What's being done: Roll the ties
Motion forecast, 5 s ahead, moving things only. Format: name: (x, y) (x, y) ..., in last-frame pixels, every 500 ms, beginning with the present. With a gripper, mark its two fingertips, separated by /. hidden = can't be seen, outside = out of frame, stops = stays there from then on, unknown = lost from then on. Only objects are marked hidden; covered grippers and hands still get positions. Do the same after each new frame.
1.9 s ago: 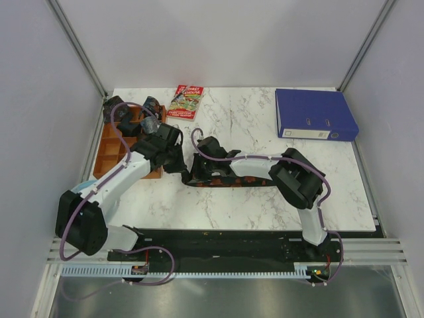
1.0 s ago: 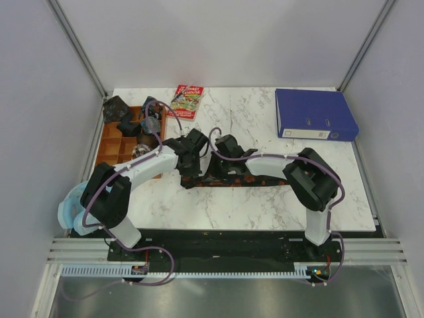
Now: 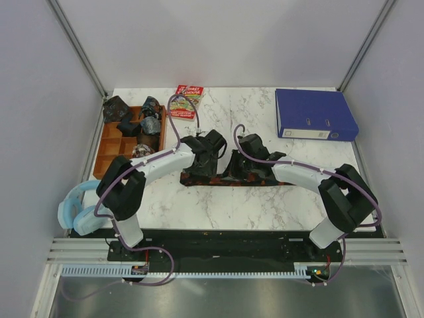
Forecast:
robot's left gripper: (191, 173)/(209, 175) (178, 171)/(194, 171) (165, 183)/(179, 178) (173, 180)/(186, 176) (181, 180)/(192, 176) (187, 181)/(194, 179) (190, 179)/(191, 179) (185, 170)/(187, 170) (183, 172)/(184, 172) (182, 169)/(183, 169) (181, 167)/(182, 167)
robot's right gripper: (222, 177)/(222, 177) (211, 170)/(211, 170) (195, 174)/(195, 174) (204, 180)/(204, 180) (206, 180)/(206, 180) (206, 180)/(206, 180) (206, 180)/(206, 180) (199, 176)/(199, 176) (191, 172)/(191, 172) stops

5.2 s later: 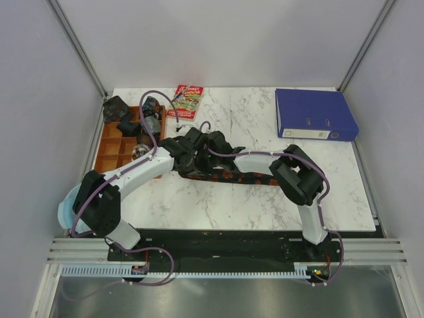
robot's left gripper: (182, 167)/(184, 167) (189, 169)/(190, 169) (195, 174)/(197, 174) (191, 175)/(193, 175) (192, 176)/(203, 179) (197, 174)/(212, 178) (179, 169)/(196, 169) (168, 176)/(184, 172) (175, 176)/(188, 172) (181, 177)/(190, 174) (185, 175)/(187, 174)
robot's right gripper: (188, 173)/(188, 173) (192, 173)/(192, 173) (208, 174)/(208, 174) (221, 171)/(221, 171) (230, 168)/(230, 168) (231, 170)/(231, 170) (207, 170)/(207, 170) (196, 173)/(196, 173) (199, 175)/(199, 175) stops

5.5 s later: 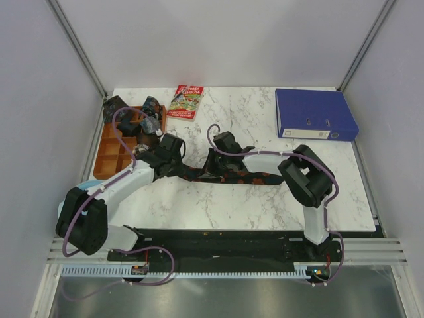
robot's left gripper: (178, 171)/(181, 170) (175, 171)/(179, 170) (179, 170)/(182, 170) (187, 172)/(190, 173) (190, 174)/(194, 175) (188, 172)/(204, 175) (184, 178)/(186, 178) (184, 192)/(184, 192) (187, 184)/(187, 184) (188, 177)/(188, 177) (189, 175)/(189, 175)
robot's right gripper: (199, 176)/(199, 176) (191, 172)/(191, 172) (185, 172)/(185, 172) (195, 177)/(195, 177) (214, 170)/(214, 170) (225, 171)/(225, 171) (212, 152)/(215, 153) (191, 161)/(194, 162) (188, 164)/(191, 165) (188, 165)/(191, 165) (188, 159)/(195, 161)

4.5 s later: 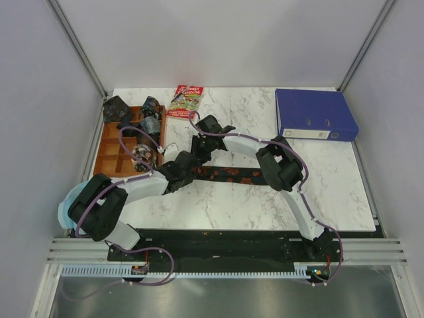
robot's left gripper: (188, 177)/(188, 177) (189, 175)/(189, 175) (189, 176)/(189, 176) (179, 170)/(183, 168) (175, 172)/(180, 170) (178, 172)/(190, 168) (184, 167)/(196, 164) (191, 170)/(196, 168) (192, 170)/(195, 169) (188, 167)/(192, 167) (183, 166)/(187, 165)
robot's right gripper: (188, 165)/(191, 165) (188, 159)/(195, 161) (202, 143)/(208, 146) (193, 152)/(193, 152) (196, 164)/(196, 164) (206, 168)/(206, 168) (208, 170)/(208, 170) (207, 171)/(207, 171) (207, 171)/(207, 171) (199, 171)/(199, 171) (196, 173)/(196, 173)

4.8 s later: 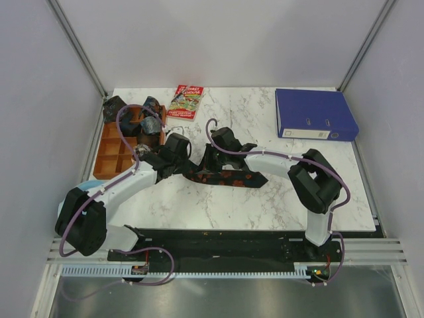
robot's left gripper: (185, 167)/(188, 166) (185, 164)/(189, 164) (193, 168)/(197, 168) (199, 171)/(203, 170) (200, 173)/(210, 172) (197, 168)/(214, 167) (180, 173)/(196, 169) (184, 175)/(198, 171) (191, 178)/(203, 175) (200, 176)/(202, 176) (195, 174)/(197, 174)
robot's right gripper: (197, 172)/(197, 172) (196, 176)/(196, 176) (196, 176)/(196, 176) (205, 177)/(205, 177) (215, 170)/(215, 170) (214, 167)/(214, 167) (203, 172)/(203, 172) (208, 174)/(208, 174) stops

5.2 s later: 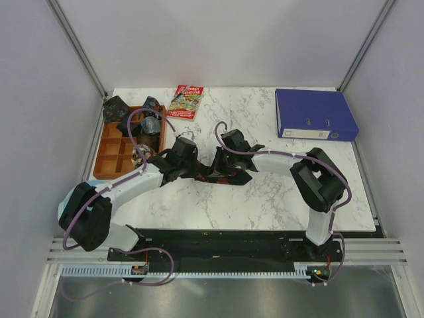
dark tie with orange flowers: (221, 176) (221, 173) (223, 170) (227, 168) (227, 168) (228, 167) (229, 166) (230, 165) (231, 165) (229, 166) (227, 166)
robot's left gripper: (196, 172)/(198, 171) (199, 168)/(202, 168) (212, 169)/(215, 169) (216, 168)/(226, 169) (216, 167)/(233, 168) (203, 156)/(222, 154) (193, 165)/(210, 162) (205, 166)/(220, 164) (213, 164)/(225, 163) (219, 162)/(220, 162) (194, 157)/(195, 157)
robot's right gripper: (208, 175)/(208, 175) (205, 171)/(205, 171) (215, 172)/(215, 172) (225, 178)/(225, 178) (231, 178)/(231, 178) (221, 164)/(221, 164) (221, 167)/(221, 167) (226, 165)/(226, 165) (226, 166)/(226, 166) (225, 165)/(225, 165) (234, 184)/(234, 184)

